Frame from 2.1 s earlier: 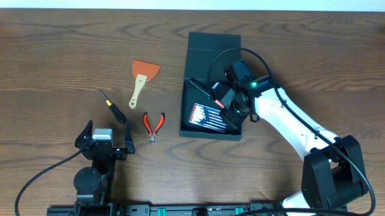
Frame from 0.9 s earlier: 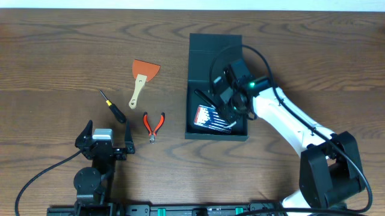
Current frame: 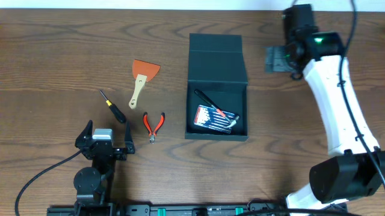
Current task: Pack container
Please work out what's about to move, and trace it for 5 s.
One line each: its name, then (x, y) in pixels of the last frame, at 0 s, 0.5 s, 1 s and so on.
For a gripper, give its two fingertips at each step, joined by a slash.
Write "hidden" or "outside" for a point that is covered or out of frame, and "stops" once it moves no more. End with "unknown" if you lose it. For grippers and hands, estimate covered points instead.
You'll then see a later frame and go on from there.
robot's left gripper: (94, 121)/(128, 123) (94, 121)/(128, 123) (94, 121)/(128, 123) (94, 121)/(128, 123) (94, 121)/(128, 123) (97, 126)/(129, 126) (95, 115)/(128, 113) (104, 117)/(132, 106) (103, 128)/(128, 112) (100, 123)/(125, 108) (106, 122)/(128, 106)
robot's right gripper: (275, 63)/(309, 66) (297, 64)/(331, 70) stops

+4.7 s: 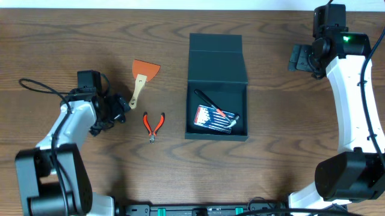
robot's left gripper: (103, 125)/(125, 109) (106, 121)/(128, 105) (104, 121)/(127, 106) (105, 120)/(124, 107) (106, 120)/(123, 108) (105, 123)/(123, 112) (107, 122)/(119, 114) (110, 120)/(116, 117) (112, 119)/(114, 117) (112, 118)/(114, 117) (105, 104)/(108, 102)

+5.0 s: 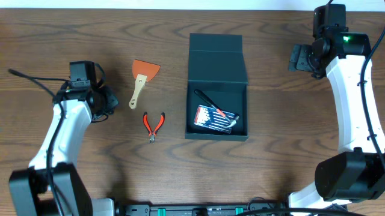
black and yellow screwdriver: hidden (100, 81) (157, 70) (202, 83) (216, 98) (215, 101) (211, 101) (211, 104) (216, 110) (217, 112) (217, 114)
robot's left gripper: (105, 105)/(108, 103) (110, 90)/(112, 89) (158, 82)/(161, 82) (201, 98)/(203, 101) (209, 113)/(211, 115) (202, 114)/(204, 116) (199, 113)/(202, 114) (206, 118)/(208, 120) (206, 120)/(210, 123) (206, 116)/(213, 122) (201, 81)/(212, 87)

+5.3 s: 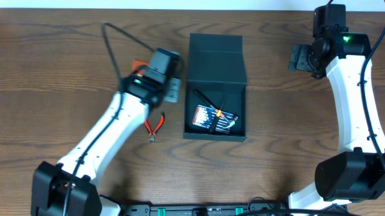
red-handled pliers: (153, 127) (153, 127) (153, 127) (153, 127) (153, 127) (155, 126) (156, 125) (157, 123) (157, 116) (169, 99) (191, 97)
robot's left gripper: (153, 84)/(169, 87) (120, 104)/(142, 100) (128, 121)/(148, 115) (132, 126)/(151, 120) (141, 124)/(159, 119) (142, 124)/(160, 119) (149, 122)/(151, 121) (150, 121)/(151, 121) (150, 108)/(151, 108) (163, 86)/(163, 86) (195, 86)/(196, 86)

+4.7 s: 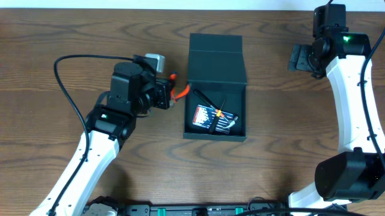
red-handled pliers: (177, 91) (201, 101) (207, 107) (208, 111) (209, 116) stops
robot's left gripper: (175, 82)/(175, 82) (203, 90)/(204, 90) (212, 100)/(212, 100) (211, 111)/(212, 111) (209, 109)/(210, 109) (206, 107)/(208, 108) (207, 102)/(215, 106) (205, 79)/(216, 85) (139, 76)/(154, 77) (119, 82)/(142, 86) (123, 96)/(146, 102)

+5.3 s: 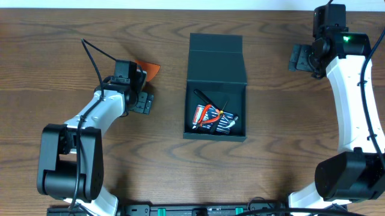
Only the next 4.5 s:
orange scraper with wooden handle: (143, 82) (143, 82) (143, 82) (143, 82) (144, 82) (146, 83) (144, 76) (143, 70) (173, 73) (202, 77)
robot's left gripper: (124, 98)/(147, 105) (126, 97)/(149, 103) (128, 93)/(150, 99) (129, 94)/(152, 100) (135, 95)/(146, 98) (140, 97)/(141, 98) (140, 97)/(141, 97) (137, 84)/(138, 85) (140, 76)/(142, 76) (187, 92)/(188, 93)

